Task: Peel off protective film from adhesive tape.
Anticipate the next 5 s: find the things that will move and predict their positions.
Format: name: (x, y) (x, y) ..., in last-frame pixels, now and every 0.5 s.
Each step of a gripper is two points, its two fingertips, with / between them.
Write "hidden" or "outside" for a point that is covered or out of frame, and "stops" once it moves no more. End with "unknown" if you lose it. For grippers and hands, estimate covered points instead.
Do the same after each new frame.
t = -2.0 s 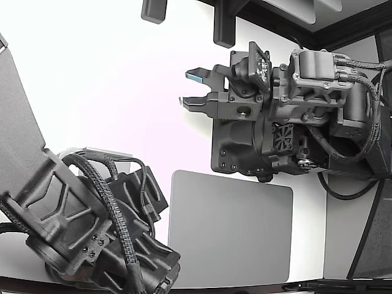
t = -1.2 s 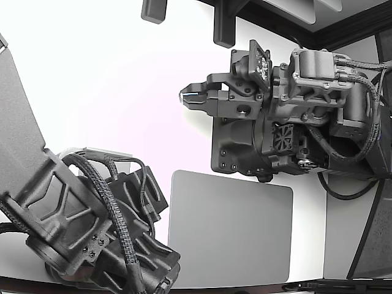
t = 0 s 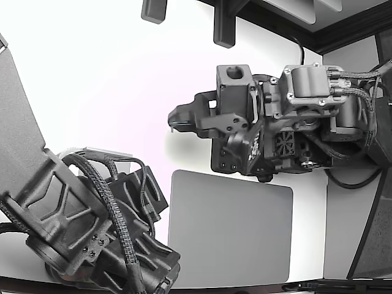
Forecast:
right gripper: (169, 123)/(170, 120) (159, 130)/(160, 126) (150, 136)/(151, 133) (141, 142)/(142, 139) (136, 145)/(138, 142) (135, 146)/(137, 143) stops

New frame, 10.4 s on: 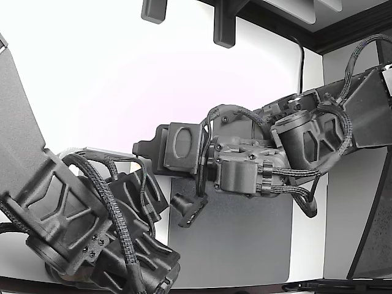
right gripper: (133, 151)/(135, 147) (134, 151)/(136, 148) (135, 152)/(137, 148) (136, 153)/(138, 149) (135, 154)/(136, 150) (135, 155)/(137, 151) (137, 156)/(138, 152) (137, 156)/(138, 152) (137, 155)/(138, 151) (136, 156)/(138, 153) (136, 159)/(138, 156)

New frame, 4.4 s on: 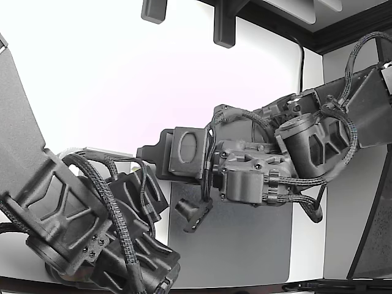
right gripper: (137, 156)/(138, 152) (136, 159)/(138, 155) (135, 160)/(137, 156) (134, 160)/(135, 156) (135, 160)/(137, 156) (138, 160)/(140, 156) (148, 151)/(149, 147) (163, 131)/(164, 136) (192, 92)/(189, 116) (206, 69)/(198, 100) (186, 75)/(183, 103)

